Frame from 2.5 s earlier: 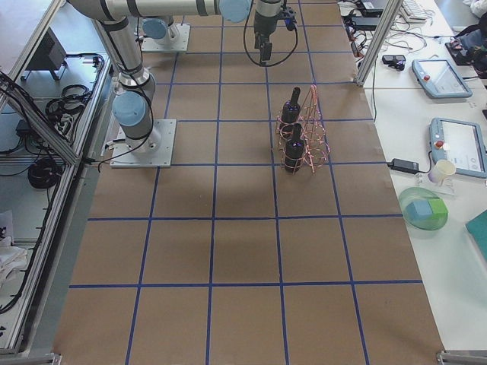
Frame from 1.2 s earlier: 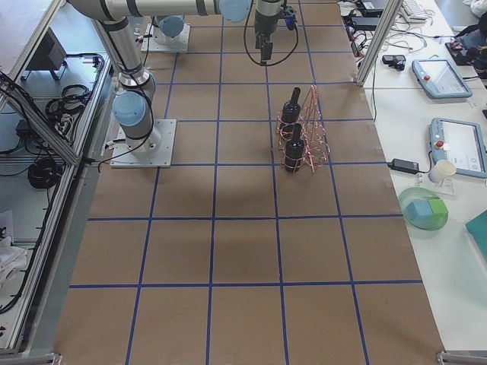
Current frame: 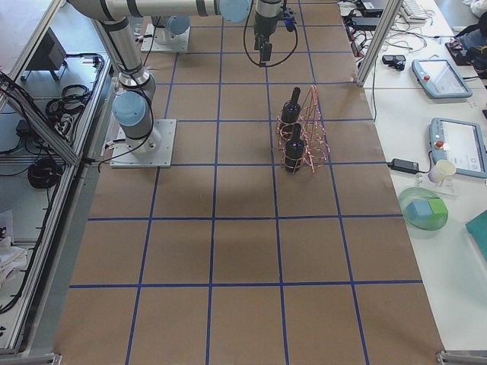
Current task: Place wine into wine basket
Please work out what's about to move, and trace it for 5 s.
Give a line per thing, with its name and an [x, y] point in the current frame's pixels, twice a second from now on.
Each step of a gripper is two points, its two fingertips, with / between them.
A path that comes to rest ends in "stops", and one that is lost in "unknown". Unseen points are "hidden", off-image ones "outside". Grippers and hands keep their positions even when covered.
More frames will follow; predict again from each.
dark wine bottle: hidden hidden hidden hidden hidden hidden [247, 12] [240, 24] [235, 33] [234, 37] [233, 40]
robot's left gripper: outside outside outside outside outside outside outside [244, 5]/[245, 8] [239, 13]/[241, 16] [239, 16]/[242, 20] [237, 20]/[240, 24]

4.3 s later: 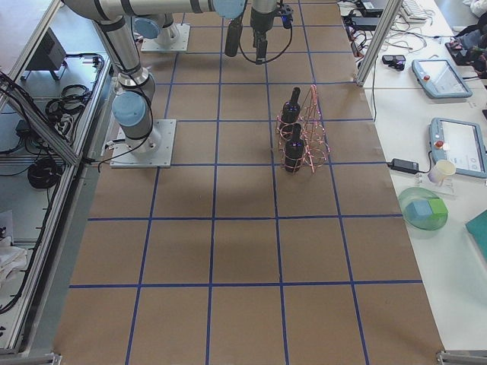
dark wine bottle: [234, 36] [233, 38] [232, 41] [231, 42] [229, 43] [229, 43] [227, 43] stops
robot's left gripper: [239, 15]/[241, 19] [238, 19]/[241, 23] [236, 22]/[238, 26] [235, 24]/[237, 28] [233, 25]/[235, 29] [234, 25]/[236, 29] [234, 24]/[236, 29] [233, 22]/[237, 30] [236, 17]/[241, 26] outside outside

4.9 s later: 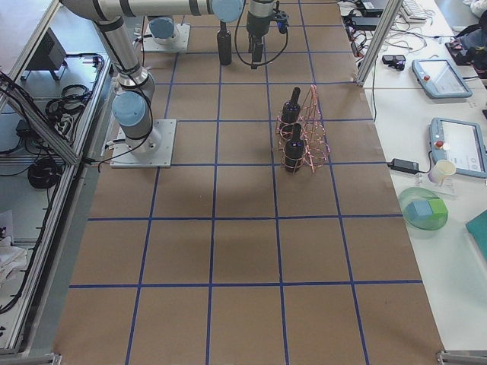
robot's right gripper: [251, 54]/[254, 69] [249, 40]/[253, 53] [241, 17]/[242, 29] [233, 7]/[233, 19] [226, 10]/[227, 21] [224, 13]/[224, 24] [223, 19]/[224, 28] [223, 20]/[224, 28] [223, 23]/[224, 27] [223, 23]/[224, 27] [230, 18]/[231, 22]

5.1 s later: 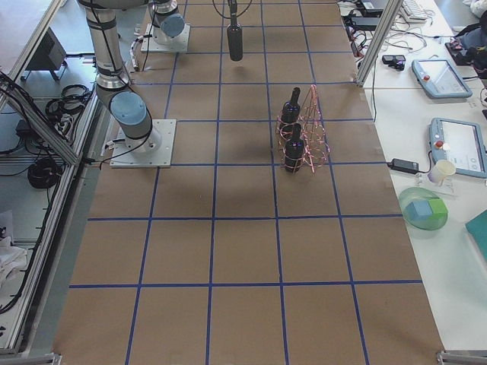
dark wine bottle: [234, 38] [243, 48] [251, 59] [259, 73] [266, 93] [283, 101] [295, 105] [296, 108] [296, 112] [295, 117] [294, 121]
robot's right gripper: [233, 17]/[234, 21] [249, 22]/[250, 26] [252, 30]/[255, 34] [255, 44]/[259, 48] [263, 66]/[269, 70] [283, 74]/[289, 79] [296, 81]/[301, 86] [297, 83]/[301, 88] [296, 88]/[300, 93] [295, 92]/[299, 98] [296, 96]/[300, 102]

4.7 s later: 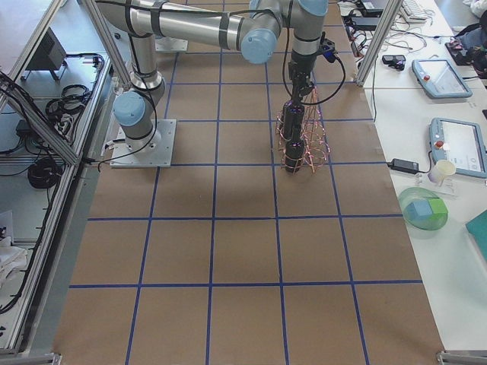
dark wine bottle: [294, 119] [294, 123] [293, 126] [293, 128] stops
robot's right gripper: [296, 94]/[299, 100] [296, 98]/[300, 104] [296, 103]/[299, 109] [295, 105]/[299, 111] [293, 108]/[296, 114] [291, 109]/[295, 116] [283, 92]/[292, 108] [276, 64]/[280, 80] [275, 38]/[277, 54] [273, 44]/[273, 60] [270, 48]/[269, 63]

